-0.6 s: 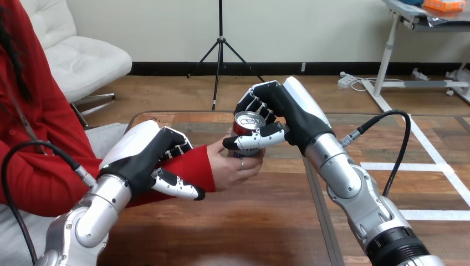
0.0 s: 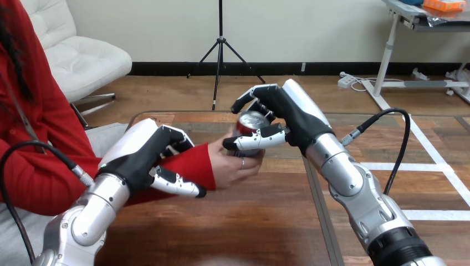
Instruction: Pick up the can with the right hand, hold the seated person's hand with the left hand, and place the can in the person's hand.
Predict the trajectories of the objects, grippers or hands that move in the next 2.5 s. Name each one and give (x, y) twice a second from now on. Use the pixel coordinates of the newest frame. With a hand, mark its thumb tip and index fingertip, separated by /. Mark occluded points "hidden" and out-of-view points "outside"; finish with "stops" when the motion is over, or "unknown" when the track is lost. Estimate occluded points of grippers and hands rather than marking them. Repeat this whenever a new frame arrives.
red and silver can: (250, 136) (252, 130) (247, 139) (225, 149) (196, 154) (167, 158)
left robot hand: (205, 193)/(193, 148) (228, 166)/(215, 118) (249, 145)/(236, 99) (245, 180)/(226, 122) (235, 193)/(221, 142) (225, 206)/(217, 163)
right robot hand: (224, 143)/(233, 111) (221, 136)/(229, 102) (244, 125)/(242, 103) (269, 129)/(259, 115) (294, 136)/(275, 121) (319, 144)/(291, 127)
person's hand: (234, 134)/(264, 149) (235, 124)/(263, 143) (231, 131)/(257, 149) (214, 141)/(237, 160) (184, 146)/(208, 165) (155, 151)/(180, 170)

